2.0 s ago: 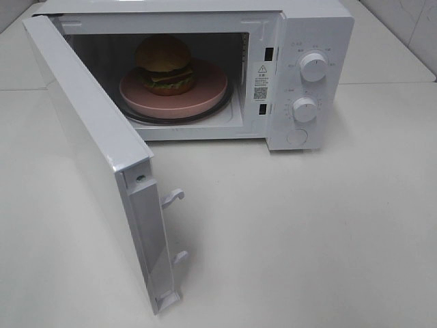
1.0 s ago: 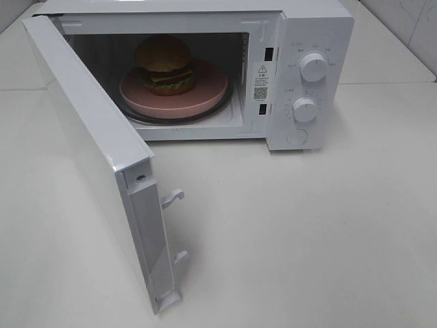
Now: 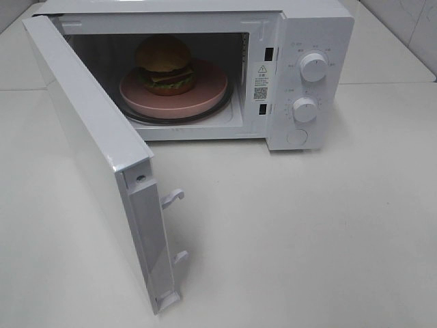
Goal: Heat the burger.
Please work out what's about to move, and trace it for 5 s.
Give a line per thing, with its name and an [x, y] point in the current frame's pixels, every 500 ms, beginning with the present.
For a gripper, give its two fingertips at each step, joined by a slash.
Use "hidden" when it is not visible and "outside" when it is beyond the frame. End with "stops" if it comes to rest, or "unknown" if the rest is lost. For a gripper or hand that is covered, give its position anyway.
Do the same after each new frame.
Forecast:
white microwave door: [100, 160] [100, 160] [100, 160] [100, 160] [100, 160] [100, 160] [100, 160] [100, 160] [104, 158] [113, 151] [128, 141]
left gripper: outside outside outside outside outside outside outside [22, 105]/[25, 111] [54, 109]/[56, 116] [63, 109]/[66, 116] [74, 110]/[76, 116]

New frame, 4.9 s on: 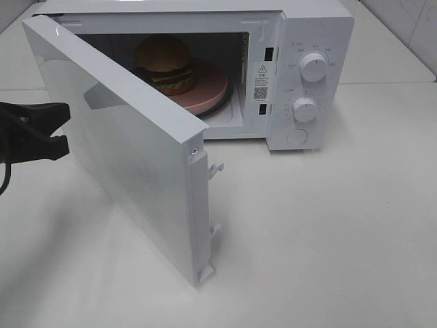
white microwave door: [124, 144] [142, 129] [159, 105] [160, 98] [162, 91] [163, 86] stops
left gripper: [66, 108]/[69, 115] [104, 118]/[106, 123] [118, 99]/[121, 105] [149, 87]/[152, 91] [180, 74]/[183, 78] [207, 60]/[211, 64] [222, 42]/[226, 45] [236, 23]/[241, 25] [147, 46]/[154, 49] [58, 69]/[66, 73] outside

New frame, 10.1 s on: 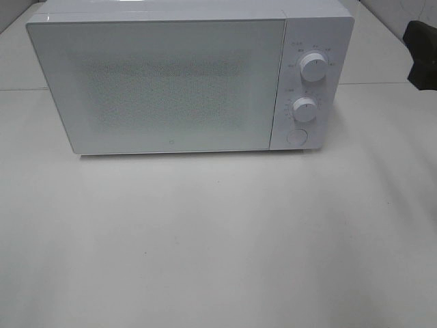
right gripper: [406, 34]/[412, 28] [373, 59]/[386, 55] [334, 94]/[358, 94] [305, 116]/[338, 118] [297, 111]/[333, 113] [288, 105]/[328, 107] [284, 106]/[325, 107] [283, 112]/[324, 113] [284, 110]/[324, 111] [286, 107]/[323, 109] [292, 104]/[319, 110]

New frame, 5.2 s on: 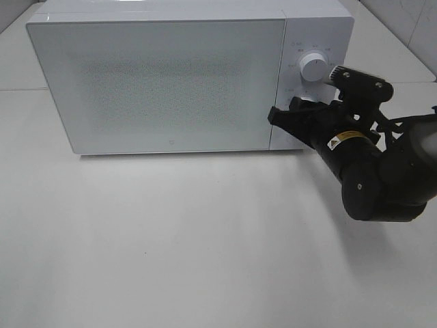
right gripper: [294, 103]/[317, 111] [305, 98]/[305, 123] [307, 99]/[300, 123] [304, 98]/[294, 127] [302, 96]/[289, 130] [307, 93]/[291, 132] [320, 96]/[307, 139] [350, 77]/[367, 117] [330, 98]/[367, 85] [364, 105]/[389, 92] [391, 111]/[407, 98]

